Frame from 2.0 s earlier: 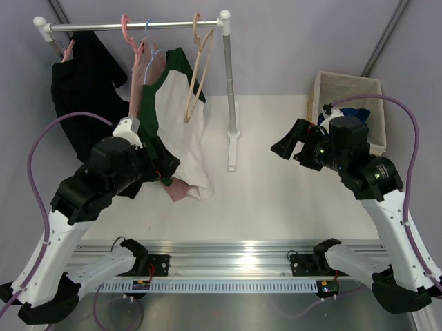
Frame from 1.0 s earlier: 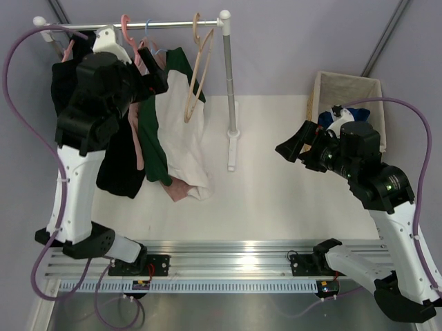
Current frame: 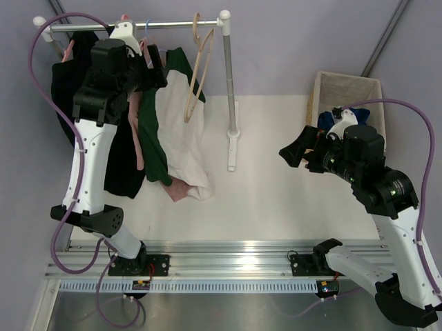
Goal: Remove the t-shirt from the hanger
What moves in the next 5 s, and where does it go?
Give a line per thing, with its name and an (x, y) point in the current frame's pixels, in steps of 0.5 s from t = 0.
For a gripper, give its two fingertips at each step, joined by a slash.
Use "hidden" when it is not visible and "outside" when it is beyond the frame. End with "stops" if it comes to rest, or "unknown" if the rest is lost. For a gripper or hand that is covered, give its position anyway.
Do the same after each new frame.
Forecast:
green and white t-shirt: (175, 128) (175, 128) (175, 128) (176, 128) (173, 131) (171, 124) (169, 138) (169, 166) (169, 193) (172, 211) (179, 208)
blue wire hanger: (157, 71) (157, 71) (157, 71) (158, 71) (152, 68) (149, 60) (147, 83) (153, 124) (163, 163) (171, 182) (186, 177)
robot's left gripper: (138, 76)/(164, 72) (139, 79)/(164, 76) (144, 89)/(163, 87) (151, 95)/(157, 94) (151, 88)/(151, 87) (149, 78)/(149, 78) (146, 105)/(147, 105) (151, 145)/(152, 145) (155, 190)/(155, 190) (160, 212)/(160, 212) (167, 219)/(167, 219)
robot's right gripper: (281, 151)/(304, 155) (283, 152)/(307, 156) (285, 152)/(309, 155) (285, 150)/(310, 153) (287, 150)/(312, 153) (291, 149)/(315, 152) (292, 145)/(318, 148) (287, 139)/(312, 140) (271, 134)/(283, 123) (256, 135)/(261, 121) (254, 140)/(258, 124)

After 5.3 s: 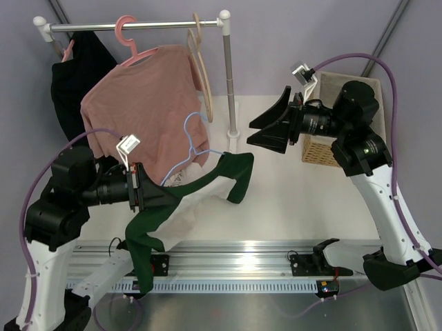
green and white t-shirt: (183, 205) (206, 182) (224, 182) (232, 183) (235, 183) (239, 183) (249, 181) (254, 181) (258, 179) (262, 173) (255, 176)
blue wire hanger: (195, 171) (219, 146) (233, 143) (238, 143) (243, 145) (247, 145) (255, 141) (260, 138) (266, 133) (270, 122) (271, 100)
robot's left gripper: (178, 199)/(178, 199) (205, 170)/(205, 170) (209, 170)/(209, 170) (212, 170)/(212, 170) (222, 166)/(222, 166) (223, 164)/(221, 167) (194, 155)/(211, 162) (172, 168)/(191, 177) (184, 170)/(184, 170) (169, 177)/(169, 177) (167, 181)/(167, 181)
robot's right gripper: (247, 139)/(250, 124) (242, 132)/(244, 115) (243, 118)/(241, 98) (247, 125)/(239, 105) (245, 124)/(239, 110) (240, 120)/(240, 120) (251, 113)/(251, 113) (262, 107)/(262, 107) (263, 108)/(263, 108) (274, 86)/(274, 86) (276, 78)/(276, 78)

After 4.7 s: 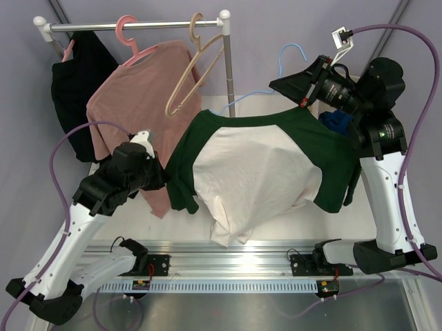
green and white t-shirt: (262, 168) (248, 183) (276, 202) (272, 202) (271, 203) (270, 203) (268, 202) (260, 205) (254, 204) stops
blue wire hanger: (269, 114) (272, 87) (255, 104) (245, 127) (237, 141) (233, 139) (232, 138) (214, 142) (190, 147) (179, 144) (156, 140)
robot's left gripper: (168, 178)/(168, 178) (167, 192)/(167, 192) (172, 165)/(190, 173) (169, 109)/(183, 129) (218, 113)/(225, 118) (233, 125)/(235, 127) (234, 127)/(234, 127) (223, 130)/(223, 130) (196, 135)/(196, 135) (183, 130)/(183, 130) (163, 125)/(163, 125)
robot's right gripper: (273, 81)/(273, 81) (287, 62)/(287, 62) (266, 77)/(266, 77) (249, 102)/(249, 102) (239, 114)/(239, 114) (236, 111)/(236, 111) (236, 110)/(235, 110) (233, 109)/(231, 102) (245, 120)/(256, 112) (253, 161)/(263, 154) (258, 159)/(267, 156)

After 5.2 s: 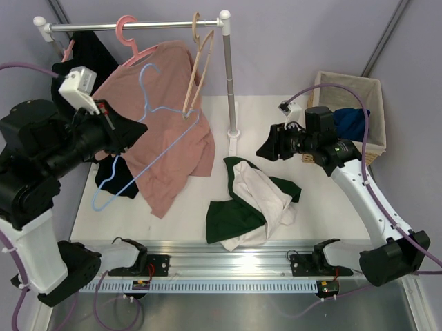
green and white t-shirt: (251, 205) (251, 205) (251, 205) (251, 205) (251, 205) (251, 205) (251, 205) (251, 205) (251, 205) (251, 205) (249, 190)
blue wire hanger: (146, 139) (136, 128) (156, 90) (161, 64) (172, 67) (177, 70) (176, 71) (172, 71) stops
robot's left gripper: (146, 125)/(146, 125) (126, 123)/(126, 123) (151, 85)/(151, 85) (157, 54)/(157, 54) (169, 61)/(169, 61) (168, 70)/(174, 70) (154, 78)/(180, 75) (121, 94)/(150, 87) (136, 161)/(159, 153) (140, 169)/(162, 162) (137, 172)/(159, 165)
robot's right gripper: (257, 153)/(266, 150) (260, 136)/(271, 133) (259, 124)/(277, 121) (261, 122)/(282, 119) (261, 118)/(283, 116) (262, 120)/(285, 117) (262, 122)/(285, 120) (262, 136)/(284, 139) (264, 194)/(286, 197) (247, 208)/(268, 207) (253, 208)/(254, 208)

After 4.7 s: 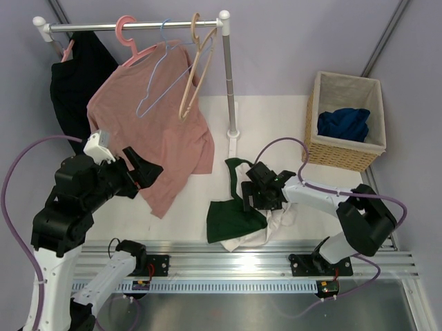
green and white t-shirt: (251, 206) (248, 179) (271, 119) (327, 106) (357, 82) (352, 87) (340, 113) (351, 118) (344, 116) stops
robot's left gripper: (140, 174)/(162, 167) (132, 165)/(155, 159) (132, 161)/(153, 154) (137, 163)/(156, 157) (139, 166)/(159, 159) (142, 159)/(161, 152) (140, 161)/(161, 153) (141, 164)/(162, 156) (139, 165)/(160, 157) (128, 161)/(153, 154) (137, 156)/(161, 151)
robot's right gripper: (246, 211)/(268, 210) (250, 201)/(251, 201) (312, 98)/(313, 99) (362, 60)/(364, 61) (382, 42)/(383, 44) (377, 31)/(378, 32) (363, 95)/(364, 96) (358, 113)/(359, 114) (323, 101)/(328, 105) (335, 79)/(354, 94) (280, 120)/(305, 126)

